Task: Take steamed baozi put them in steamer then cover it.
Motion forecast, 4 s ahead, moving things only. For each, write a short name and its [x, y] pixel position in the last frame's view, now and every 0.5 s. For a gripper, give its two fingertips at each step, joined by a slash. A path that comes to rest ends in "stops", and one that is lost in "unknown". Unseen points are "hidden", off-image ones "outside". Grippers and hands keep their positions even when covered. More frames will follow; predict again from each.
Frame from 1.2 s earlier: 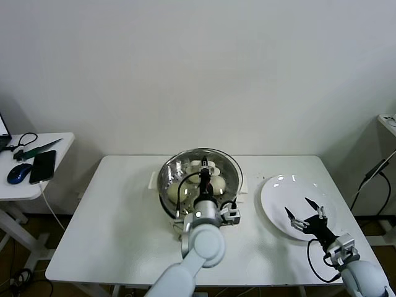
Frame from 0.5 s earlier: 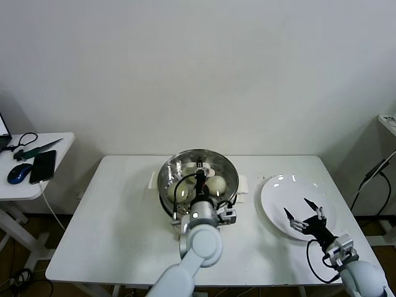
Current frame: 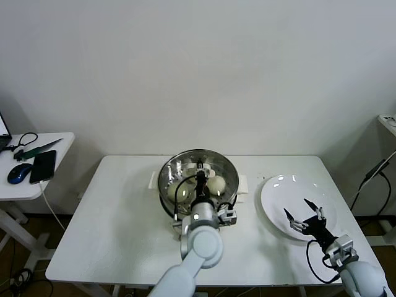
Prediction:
robot's left gripper: [200, 159]/[200, 161] [199, 159]/[199, 161] [198, 157]/[199, 167] [192, 156]/[196, 175] [168, 157]/[178, 176] [134, 166]/[156, 181] [110, 196]/[138, 200] [100, 209]/[129, 209] [103, 213]/[131, 212]

